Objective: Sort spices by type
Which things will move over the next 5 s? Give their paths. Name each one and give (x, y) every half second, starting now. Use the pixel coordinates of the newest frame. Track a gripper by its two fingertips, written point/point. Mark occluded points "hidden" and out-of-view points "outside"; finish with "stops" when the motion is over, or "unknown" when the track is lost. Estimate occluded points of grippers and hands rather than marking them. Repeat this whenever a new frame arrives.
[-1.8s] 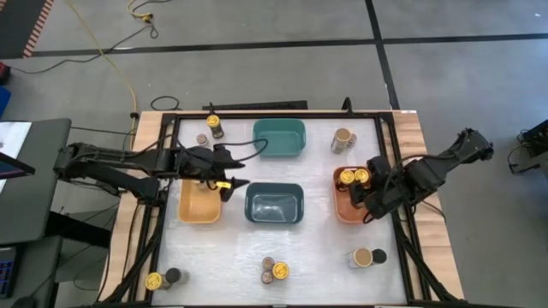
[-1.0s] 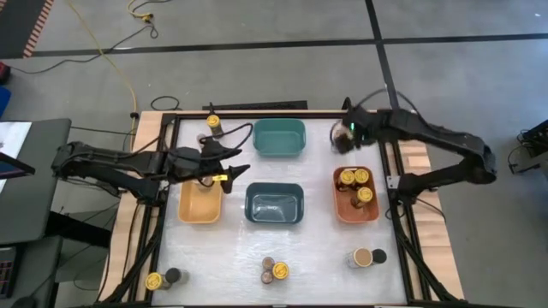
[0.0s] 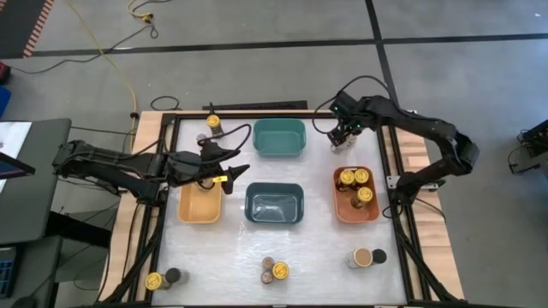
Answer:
tall spice jar with tan lid: (341, 140) (341, 140) (341, 140) (341, 140) (340, 139) (339, 133) (337, 127) (303, 137) (270, 157) (261, 163) (263, 165)
robot's left gripper: (241, 152)/(249, 165) (241, 152)/(249, 165) (242, 153)/(249, 166) (241, 153)/(249, 166) (241, 153)/(249, 166) (241, 153)/(249, 166) (241, 153)/(249, 167) (245, 148)/(252, 162) (250, 152)/(254, 170) (257, 153)/(260, 171) (266, 158)/(268, 176)
robot's right gripper: (337, 137)/(353, 126) (334, 136)/(352, 127) (336, 134)/(354, 126) (335, 140)/(352, 132) (333, 141)/(349, 133) (333, 144)/(345, 137) (331, 133)/(343, 125) (298, 144)/(308, 132) (266, 164)/(275, 149) (259, 170)/(267, 155) (262, 172)/(270, 157)

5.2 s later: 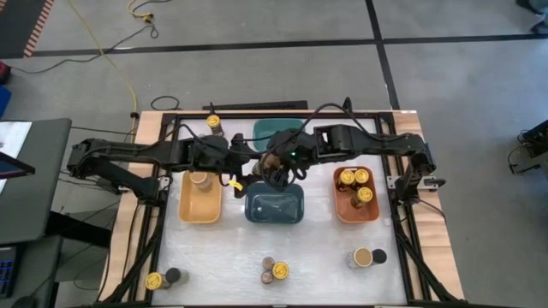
tall spice jar with tan lid: (264, 165) (264, 165) (264, 165) (264, 165) (264, 165) (264, 164) (230, 135) (226, 146) (241, 148) (244, 146) (245, 147)
robot's left gripper: (266, 158)/(268, 176) (267, 158)/(269, 176) (266, 157)/(269, 178) (266, 159)/(269, 176) (266, 159)/(269, 176) (265, 159)/(267, 176) (234, 134)/(237, 151) (234, 141)/(234, 157) (247, 143)/(251, 158) stops
robot's right gripper: (263, 173)/(270, 158) (261, 173)/(269, 157) (261, 172)/(269, 156) (262, 172)/(270, 156) (262, 172)/(270, 156) (262, 172)/(273, 152) (301, 166)/(316, 148) (286, 178)/(294, 161) (281, 154)/(289, 138) (264, 164)/(266, 145) (245, 167)/(247, 146)

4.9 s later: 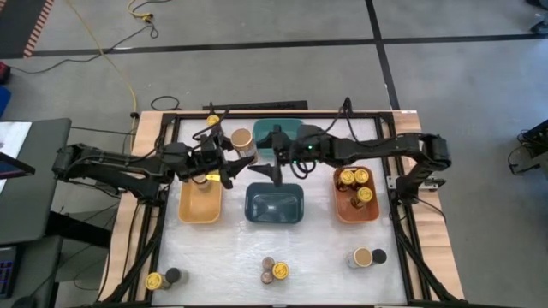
tall spice jar with tan lid: (245, 146) (247, 149) (247, 149) (249, 149) (250, 150) (251, 150) stops
robot's left gripper: (250, 140)/(254, 156) (250, 143)/(255, 158) (251, 145)/(255, 160) (251, 148)/(256, 165) (251, 148)/(256, 166) (235, 133)/(244, 151) (242, 121)/(249, 143) (253, 136)/(258, 157) (251, 145)/(256, 165) stops
robot's right gripper: (249, 167)/(250, 146) (242, 168)/(243, 150) (243, 169)/(244, 152) (243, 169)/(244, 152) (246, 168)/(247, 151) (249, 169)/(250, 152) (250, 175)/(250, 158) (251, 176)/(251, 160) (251, 173)/(252, 157) stops

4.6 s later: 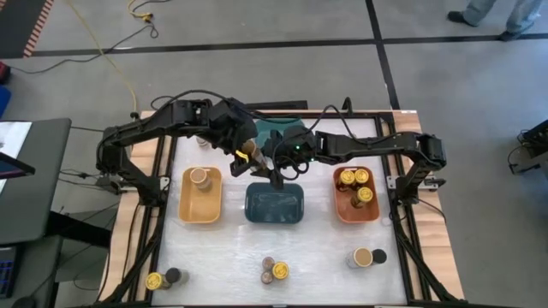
tall spice jar with tan lid: (252, 155) (250, 154) (248, 153) hidden hidden hidden hidden hidden (197, 200) stops
robot's left gripper: (254, 147)/(258, 163) (255, 148)/(259, 162) (254, 146)/(258, 160) (232, 148)/(238, 162) (208, 164)/(218, 177) (202, 186)/(215, 195) (195, 194)/(208, 201) stops
robot's right gripper: (251, 173)/(252, 157) (251, 176)/(252, 155) (254, 178)/(253, 155) (273, 174)/(277, 156) (270, 180)/(274, 160) stops

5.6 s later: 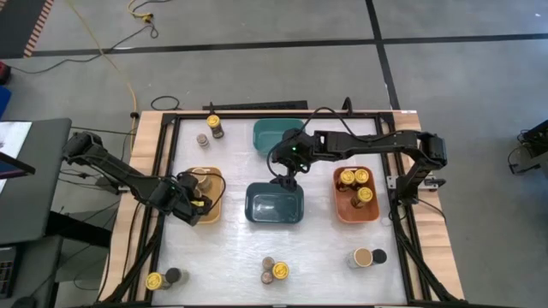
robot's left gripper: (190, 194)/(207, 201) (190, 192)/(207, 200) (182, 183)/(200, 192) (183, 180)/(199, 194) (192, 183)/(206, 196) (201, 183)/(215, 197) (208, 174)/(220, 190) (208, 172)/(215, 192) (206, 173)/(211, 194) stops
robot's right gripper: (270, 183)/(272, 163) (270, 183)/(272, 163) (270, 182)/(272, 163) (270, 182)/(272, 163) (268, 180)/(272, 162) (263, 183)/(267, 164) (259, 182)/(267, 163) (268, 188)/(283, 172) (276, 217)/(295, 208) (243, 227)/(259, 214) (276, 261)/(279, 235)

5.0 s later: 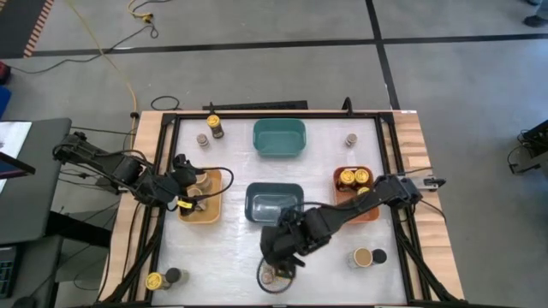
spice jar with yellow lid: (280, 270) hidden hidden hidden hidden hidden hidden hidden hidden (347, 198) (347, 198)
robot's right gripper: (276, 261)/(279, 235) (295, 288)/(293, 261) (280, 281)/(282, 256) (280, 277)/(282, 257) (281, 272)/(283, 257) (303, 260)/(309, 246) (326, 235)/(335, 223) (350, 206)/(363, 198) (344, 199)/(357, 191) stops

